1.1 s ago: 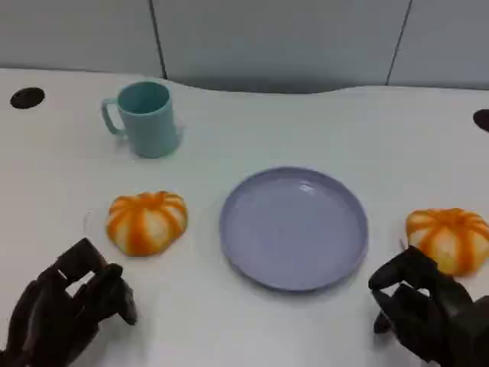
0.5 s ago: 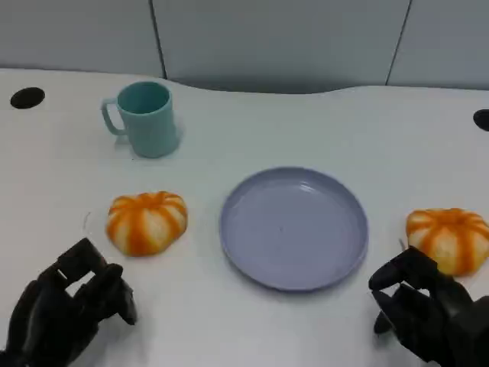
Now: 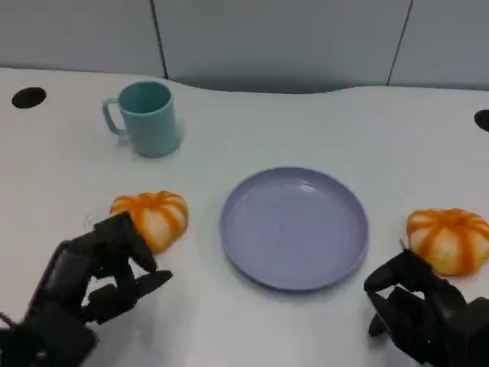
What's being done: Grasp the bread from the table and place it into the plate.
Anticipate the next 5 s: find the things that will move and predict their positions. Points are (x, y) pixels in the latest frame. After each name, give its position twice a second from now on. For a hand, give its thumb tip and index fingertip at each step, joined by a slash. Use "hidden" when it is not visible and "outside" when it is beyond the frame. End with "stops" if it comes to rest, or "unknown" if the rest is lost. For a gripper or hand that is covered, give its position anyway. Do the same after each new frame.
orange-striped bread roll: (147, 222) (148, 220) (150, 217) (152, 214) (161, 200) (170, 186) (183, 172) (246, 166) (317, 177) (303, 189) (305, 217)
left robot hand: (170, 274)/(153, 269) (166, 261)/(159, 244) (162, 248)/(165, 219) (158, 235)/(171, 193) (169, 223)/(174, 179) (180, 212)/(176, 165) (195, 199)/(184, 150) (249, 195)/(249, 144) (308, 204)/(325, 157) (296, 210)/(314, 171) (289, 211)/(316, 157)
right robot hand: (370, 294)/(367, 287) (369, 293)/(366, 286) (368, 292)/(365, 285) (367, 291)/(364, 284) (367, 292)/(364, 284) (368, 292)/(365, 285) (368, 293)/(365, 285) (365, 293)/(362, 286) (361, 294)/(358, 286) stops

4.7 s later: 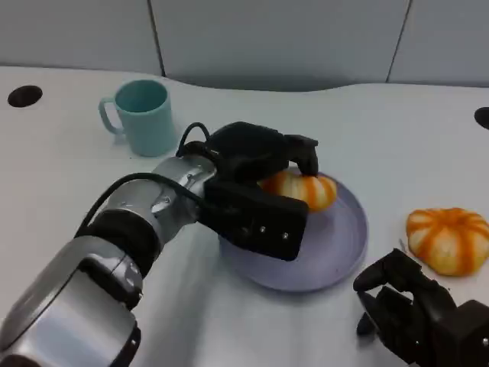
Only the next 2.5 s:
orange-striped bread roll: (298, 190) (309, 236) (303, 236) (306, 237) stops
left robot hand: (292, 211)/(312, 174) (287, 211)/(319, 146) (285, 192)/(309, 102) (227, 218)/(237, 162) (169, 244)/(166, 221) (134, 259)/(123, 257)

